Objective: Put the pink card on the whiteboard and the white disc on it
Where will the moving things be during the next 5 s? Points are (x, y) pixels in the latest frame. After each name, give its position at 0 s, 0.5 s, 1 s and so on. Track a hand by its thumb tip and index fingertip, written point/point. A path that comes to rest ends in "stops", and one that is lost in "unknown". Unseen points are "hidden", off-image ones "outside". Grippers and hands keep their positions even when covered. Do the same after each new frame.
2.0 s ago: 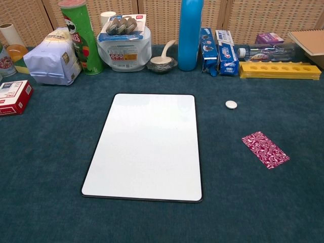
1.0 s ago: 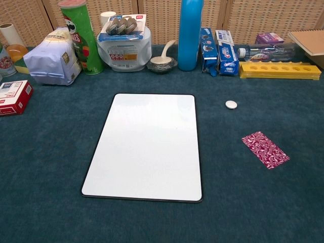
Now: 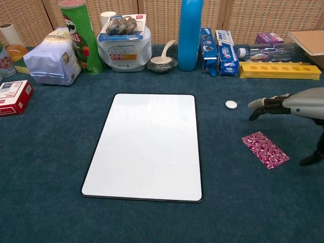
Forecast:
pink patterned card: (266, 150) (266, 150) (266, 150) (266, 150) (266, 150) (266, 151) (260, 148) (242, 140) (201, 134) (158, 122) (161, 123)
robot hand: (301, 164)/(250, 119) (288, 162)/(240, 123) (284, 167)/(237, 128) (282, 166)/(238, 129) (283, 166)/(243, 133) (283, 168)/(245, 135) (276, 165)/(240, 134) (259, 156)/(222, 125) (216, 147)/(190, 121) (166, 133)/(152, 109) (171, 126)/(150, 89)

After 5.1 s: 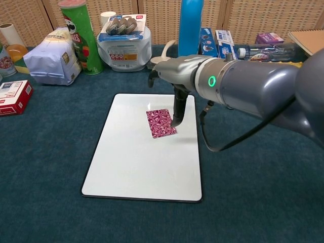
white disc: (231, 105) (231, 105) (231, 105) (231, 105) (231, 105) (231, 105) (231, 105) (229, 106) (221, 105) (187, 107) (161, 116)
robot hand: (172, 125)/(150, 86) (206, 111)/(191, 85) (237, 102)/(227, 85) (241, 108)/(232, 93) (237, 110)/(230, 97) (234, 110)/(228, 99) (233, 111)/(229, 101) (231, 111)/(227, 101) (223, 110)/(218, 100) (189, 112)/(184, 101) (163, 122)/(158, 111)

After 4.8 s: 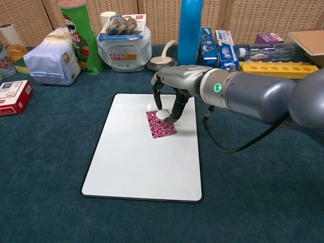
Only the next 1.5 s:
white disc: (163, 114) (157, 119) (158, 123) (158, 123)
robot hand: (165, 120)/(160, 109) (159, 125)/(155, 114) (161, 130)/(146, 91) (205, 99)/(182, 57)

